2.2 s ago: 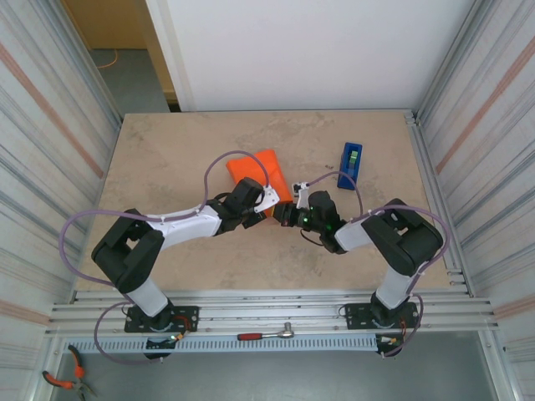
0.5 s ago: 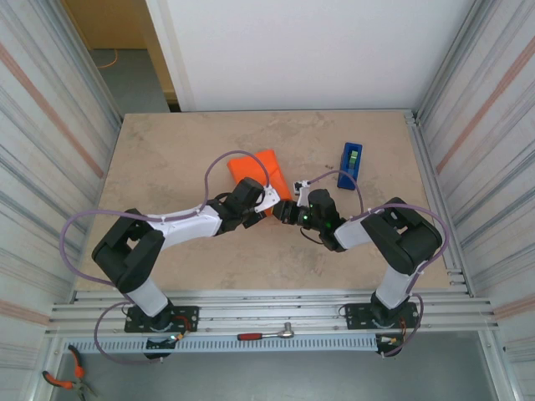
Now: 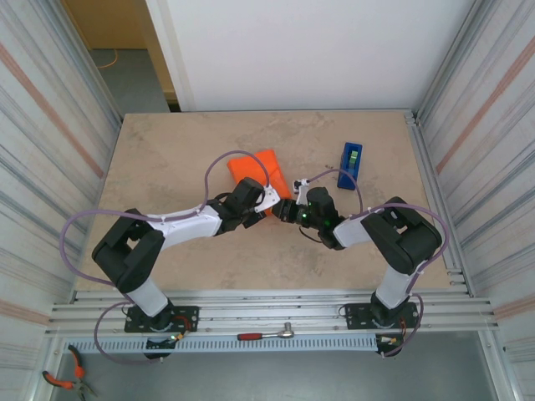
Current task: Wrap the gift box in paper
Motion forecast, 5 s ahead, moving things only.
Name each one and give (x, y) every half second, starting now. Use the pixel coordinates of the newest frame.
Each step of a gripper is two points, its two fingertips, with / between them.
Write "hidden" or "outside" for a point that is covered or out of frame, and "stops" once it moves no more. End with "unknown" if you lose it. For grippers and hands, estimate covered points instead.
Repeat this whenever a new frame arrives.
robot's right gripper: (270, 203)/(273, 204) (270, 202)/(273, 203) (270, 203)/(274, 204) (270, 203)/(274, 204) (269, 204)/(273, 205) (269, 204)/(273, 205) (269, 203)/(274, 205) (269, 203)/(276, 205) (277, 205)/(283, 207) (276, 211)/(276, 211) (270, 207)/(270, 207)

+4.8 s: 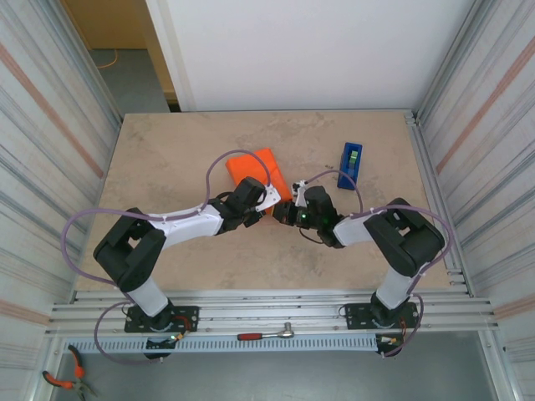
orange paper-wrapped gift box: (258, 184) (258, 184) (258, 184) (258, 184) (257, 184) (257, 184) (257, 184) (258, 184) (259, 184) (262, 183) (272, 184)
robot's left gripper: (253, 196)/(259, 208) (253, 197)/(259, 208) (253, 197)/(259, 208) (253, 197)/(259, 208) (253, 197)/(259, 208) (249, 189)/(258, 202) (210, 170)/(229, 176) (213, 170)/(232, 172) (214, 170)/(233, 165) (232, 170)/(237, 166) (250, 154)/(251, 154)
robot's right gripper: (271, 209)/(272, 209) (274, 213)/(274, 213) (270, 210)/(271, 210) (274, 211)/(274, 211) (271, 202)/(271, 203) (273, 200)/(273, 200) (275, 201)/(275, 201) (270, 197)/(270, 198) (283, 184)/(283, 185) (299, 191)/(310, 195) (306, 190)/(318, 196)

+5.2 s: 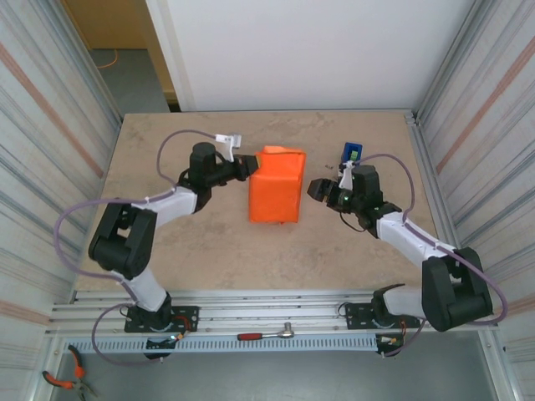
orange paper-wrapped gift box: (277, 185) (280, 196) stops
robot's left gripper: (260, 159)/(261, 159) (253, 185)/(265, 194) (225, 170)/(249, 178) (222, 177)/(247, 180) (235, 179)/(255, 171) (262, 172)/(283, 149) (276, 170)/(298, 145) (278, 166)/(299, 141) (273, 169)/(296, 148) (231, 176)/(255, 172) (249, 182)/(272, 190)
robot's right gripper: (308, 187)/(320, 193) (313, 181)/(329, 187) (295, 174)/(316, 178) (288, 187)/(315, 190) (288, 189)/(315, 191) (289, 194)/(315, 197) (289, 194)/(314, 198) (286, 193)/(309, 197) stops

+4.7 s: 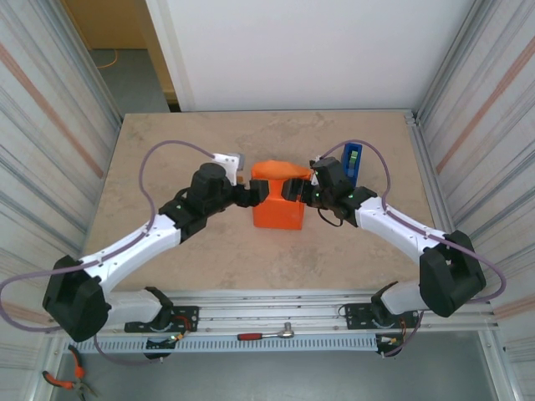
orange paper-wrapped gift box: (278, 197) (279, 196) (280, 200) (279, 199) (279, 196) (278, 195) (275, 199) (270, 203) (267, 207) stops
robot's left gripper: (243, 178)/(266, 183) (251, 180)/(273, 188) (251, 184)/(274, 192) (249, 183)/(273, 191) (243, 170)/(265, 176) (249, 171)/(266, 176) (251, 172)/(265, 176) (251, 175)/(252, 175) (245, 188)/(246, 188) (230, 180)/(256, 185) (225, 185)/(252, 190)
robot's right gripper: (286, 190)/(307, 194) (285, 190)/(307, 194) (285, 196)/(306, 199) (285, 194)/(306, 198) (286, 187)/(307, 192) (287, 185)/(308, 189) (290, 181)/(304, 183) (289, 181)/(295, 181) (285, 191)/(290, 191) stops

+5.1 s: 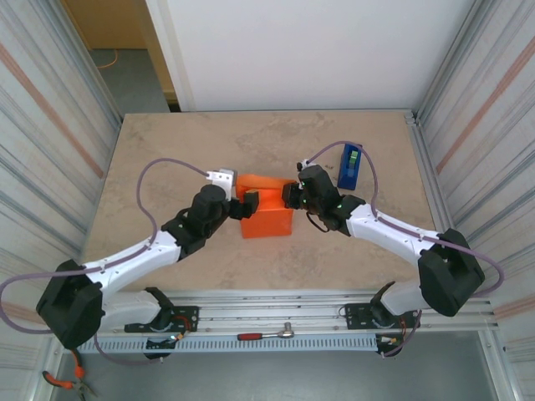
robot's left gripper: (226, 186)/(254, 191) (227, 188)/(255, 193) (227, 188)/(254, 192) (226, 188)/(253, 192) (221, 185)/(251, 190) (219, 181)/(246, 184) (221, 192)/(244, 195) (229, 189)/(245, 191) (239, 183)/(242, 183) (243, 178)/(245, 179) (224, 168)/(247, 170)
robot's right gripper: (285, 190)/(288, 190) (280, 193)/(302, 194) (291, 182)/(319, 185) (279, 189)/(307, 191) (280, 193)/(308, 196) (282, 194)/(310, 199) (279, 192)/(307, 198) (281, 196)/(307, 203) stops

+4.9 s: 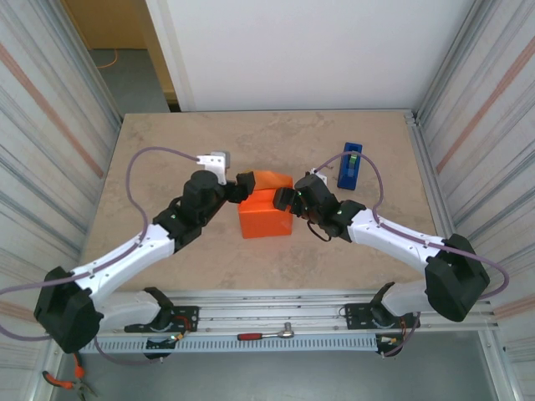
robot's left gripper: (227, 169)/(250, 172) (230, 189)/(249, 191) (240, 195)/(241, 195) (237, 195)/(255, 197) (238, 195)/(254, 195) (239, 194)/(255, 194) (241, 193)/(253, 193) (240, 190)/(253, 190) (242, 186)/(249, 187) (242, 185)/(245, 185) (243, 186)/(244, 186)
robot's right gripper: (280, 197)/(307, 204) (280, 197)/(307, 205) (280, 197)/(307, 205) (280, 197)/(307, 205) (283, 198)/(311, 204) (280, 190)/(303, 192) (277, 193)/(292, 192) (280, 191)/(290, 190) stops

